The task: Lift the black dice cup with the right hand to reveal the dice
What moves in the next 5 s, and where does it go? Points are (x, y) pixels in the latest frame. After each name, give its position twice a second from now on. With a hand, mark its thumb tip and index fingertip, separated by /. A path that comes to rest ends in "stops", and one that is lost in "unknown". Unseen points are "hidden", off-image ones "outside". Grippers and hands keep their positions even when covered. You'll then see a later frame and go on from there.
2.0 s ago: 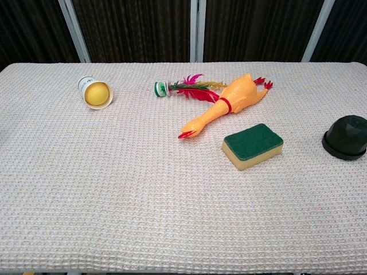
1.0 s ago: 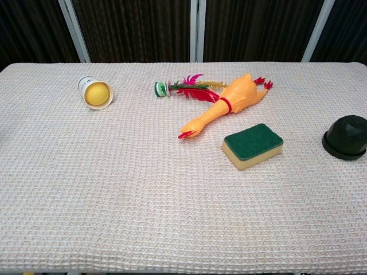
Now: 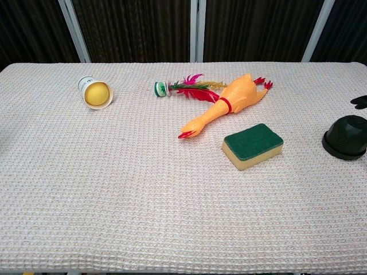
black dice cup: (348, 135) (348, 135) (348, 135) (347, 135) (347, 134) (349, 130) (343, 105) (350, 4) (335, 29) hidden (310, 49)
black dice tray: (344, 144) (344, 144) (344, 144) (344, 144) (344, 142) (345, 139) (338, 114) (347, 7) (331, 36) hidden (305, 60)
right robot hand: (366, 151)/(350, 102) (360, 155)/(345, 104) (355, 157)/(340, 108) (349, 158)/(335, 110) (347, 157)/(333, 109) (348, 153)/(335, 104) (343, 129)/(330, 76) (354, 22)/(341, 0) (338, 55)/(326, 1) outside (310, 80)/(297, 11)

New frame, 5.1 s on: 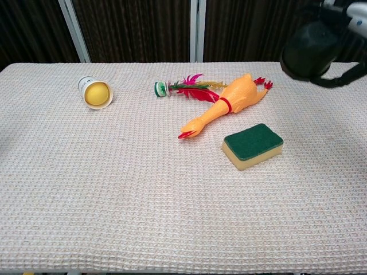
black dice cup: (310, 49) hidden (305, 107) (322, 48) (329, 27) (320, 45) (292, 83) (294, 83) (312, 82) (307, 95) (305, 113)
black dice tray: (305, 60) hidden (303, 116) (318, 59) (325, 38) (316, 56) (289, 95) (291, 95) (308, 93) (304, 105) (303, 121)
right robot hand: (310, 80)/(297, 11) outside (310, 129)/(286, 87) (329, 77)/(304, 27) (337, 58)/(309, 1) (325, 74)/(298, 13) (300, 111)/(268, 64) (300, 111)/(272, 63) (315, 107)/(295, 64) (310, 118)/(292, 79) (308, 134)/(291, 97)

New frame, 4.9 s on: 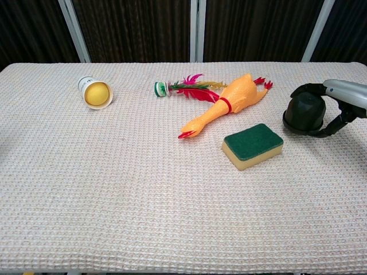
black dice cup: (305, 112) (303, 120) (302, 123) (302, 123) (302, 123) (302, 123) (302, 123) (304, 116) (319, 99) (356, 114) (362, 127)
black dice tray: (303, 120) (301, 128) (299, 132) stops
right robot hand: (308, 133)/(291, 96) (306, 141)/(289, 104) (307, 150)/(287, 98) (310, 144)/(290, 91) (307, 142)/(287, 89) (304, 139)/(285, 90) (305, 136)/(286, 89) (305, 128)/(288, 80) (320, 111)/(306, 59) (359, 123)/(354, 74) (366, 129)/(364, 74)

